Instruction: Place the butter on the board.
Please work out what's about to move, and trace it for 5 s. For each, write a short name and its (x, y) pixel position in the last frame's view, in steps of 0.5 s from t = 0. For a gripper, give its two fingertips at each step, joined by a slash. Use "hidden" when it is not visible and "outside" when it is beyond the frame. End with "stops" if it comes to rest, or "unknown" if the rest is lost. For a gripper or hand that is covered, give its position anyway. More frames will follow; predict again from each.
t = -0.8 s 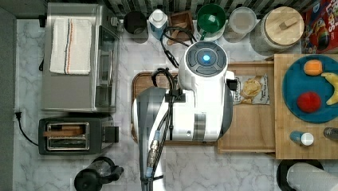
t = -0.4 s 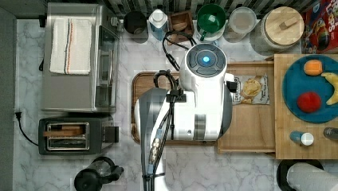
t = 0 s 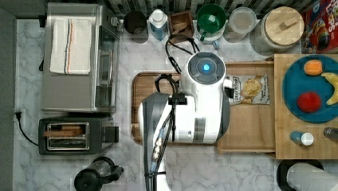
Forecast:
gripper: (191, 104)/(188, 100) (184, 126)/(182, 122) (171, 134)/(170, 129) (162, 134)/(161, 129) (157, 130)/(156, 126) (153, 133)/(153, 126) (155, 137)/(153, 118) (155, 140)/(153, 119) (153, 142)/(151, 121) stops

